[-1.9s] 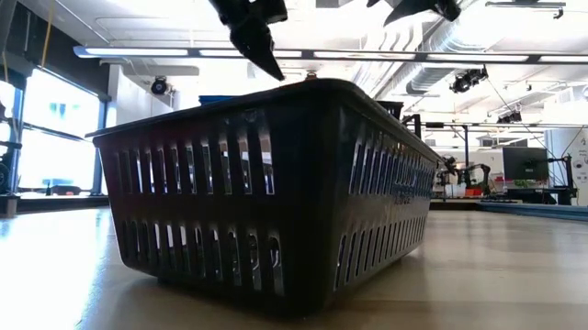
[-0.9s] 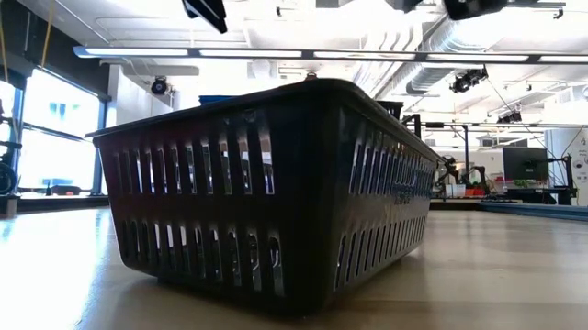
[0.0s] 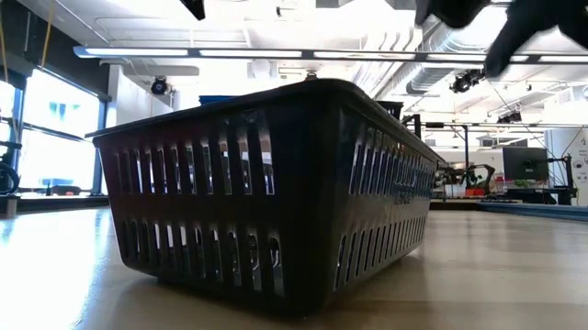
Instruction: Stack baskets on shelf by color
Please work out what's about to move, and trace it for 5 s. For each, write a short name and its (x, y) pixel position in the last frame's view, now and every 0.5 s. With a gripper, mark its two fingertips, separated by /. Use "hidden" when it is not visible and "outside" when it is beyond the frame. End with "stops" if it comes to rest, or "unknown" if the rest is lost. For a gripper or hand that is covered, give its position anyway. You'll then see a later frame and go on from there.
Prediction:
black plastic basket: (271, 191) (271, 191) (273, 192) (308, 93) (328, 34) (366, 24) (377, 36) (375, 44) (373, 59) (370, 79) (368, 97)
robot's left gripper: (201, 19)/(191, 5) (201, 19)/(190, 5) (202, 18)/(190, 6) (201, 19)/(188, 7) (205, 21)/(191, 11) (208, 23)/(196, 14) (219, 17)/(209, 8) stops
robot's right gripper: (426, 32)/(487, 70) (400, 144)/(469, 179) (388, 207)/(435, 230) (384, 172)/(385, 173) (369, 75)/(370, 75) (379, 45)/(379, 45) (396, 58)/(396, 58) (385, 45)/(385, 45) (379, 63)/(379, 63) (380, 86)/(380, 86) (381, 102)/(381, 102)

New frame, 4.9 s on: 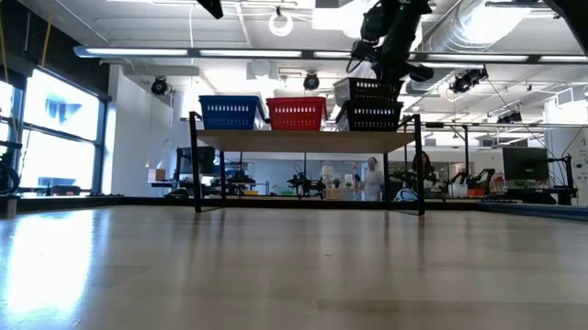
black plastic basket: (367, 94) (371, 105) (372, 113) stops
robot's left gripper: (219, 17)/(209, 8) (219, 17)/(209, 8) (219, 17)/(209, 8) (206, 21)/(196, 11) (171, 40)/(160, 28) (157, 30)/(140, 15) (151, 24)/(131, 8) (159, 20)/(141, 3) outside outside outside
robot's right gripper: (379, 99)/(379, 99) (382, 105)/(382, 105) (375, 103)/(383, 106) (374, 73)/(382, 77) (371, 43)/(378, 49) (372, 23)/(381, 30) (440, 40)/(451, 45) outside outside outside outside

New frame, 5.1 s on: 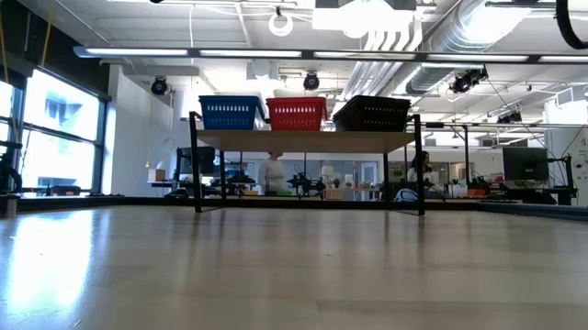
blue plastic basket: hidden (537, 126) (456, 115) (344, 100) (280, 95) (245, 86) (232, 72) (211, 48) (198, 20) (204, 13) (213, 26)
robot's left gripper: outside outside outside outside outside outside outside (185, 11)/(154, 0) (179, 23)/(154, 19) (171, 20)/(169, 20) (170, 19)/(170, 19)
robot's right gripper: outside outside (484, 92)/(484, 92) (387, 98)/(387, 98) (331, 91)/(331, 91) (308, 83)/(308, 83) (296, 74)/(296, 74) (277, 56)/(277, 56) (255, 13)/(255, 13) (260, 8)/(262, 10) (263, 2)/(279, 23)

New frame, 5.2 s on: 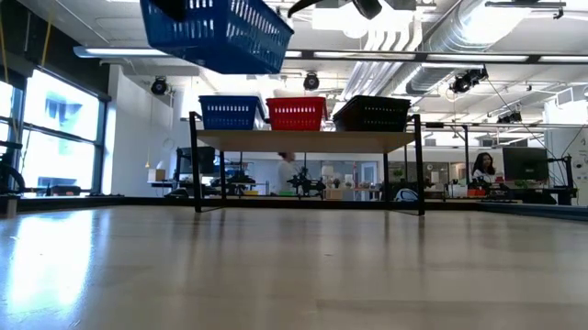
blue plastic basket: (216, 31) (230, 39) (232, 57) (232, 74) (233, 86) (233, 100) (231, 109) stops
robot's left gripper: (184, 20)/(184, 20) (224, 35)/(224, 35) (230, 52)/(230, 52) (232, 73)/(232, 73) (232, 88)/(232, 88) (231, 92)/(230, 91) (226, 88)/(225, 87) (181, 51)/(183, 42) (117, 17)/outside outside outside
robot's right gripper: outside/(285, 16) outside outside outside outside/(343, 9) outside/(344, 10) outside/(344, 10) outside/(343, 9) (344, 3)/(355, 18) outside/(363, 3) outside

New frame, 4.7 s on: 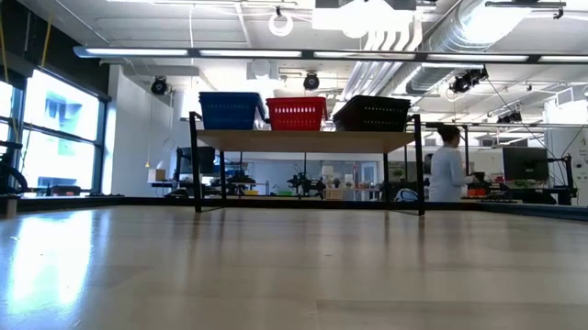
red plastic basket: hidden hidden hidden hidden hidden hidden hidden (98, 67) (197, 55) (230, 56) (229, 50)
robot's left gripper: outside outside outside outside outside outside outside (52, 90)/(52, 89) (158, 71)/(158, 71) (179, 78)/(180, 78) (175, 70)/(175, 70)
robot's right gripper: outside outside outside outside outside outside outside outside outside outside (318, 38)/(295, 43)

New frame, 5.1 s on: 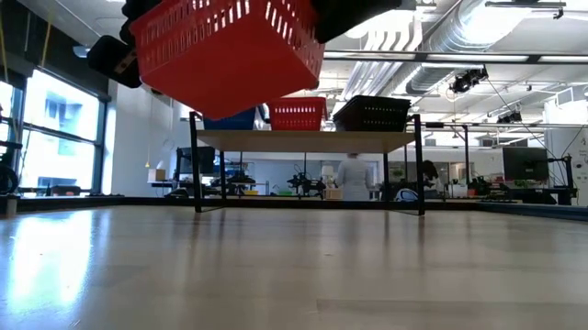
red plastic basket: (228, 49) (250, 52) (277, 63) (289, 64) (279, 44) (291, 63) (301, 81) (304, 93) (303, 105) (303, 110) (303, 110)
robot's left gripper: (176, 70)/(176, 70) (205, 82)/(209, 77) (219, 96)/(228, 83) (223, 91)/(226, 83) (214, 67)/(215, 59) (207, 75)/(208, 69) (207, 79)/(209, 73) (208, 82)/(210, 76) (208, 82)/(210, 76) (205, 64)/(206, 56) (179, 30)/(175, 19)
robot's right gripper: (321, 43)/(303, 47) (314, 41)/(314, 41) (317, 38)/(317, 38) (317, 50)/(317, 50) (287, 19)/(287, 19) (296, 46)/(296, 46) (307, 81)/(307, 81) (316, 93)/(316, 93) (316, 93)/(317, 93) (313, 62)/(316, 64) (287, 22)/(291, 29)

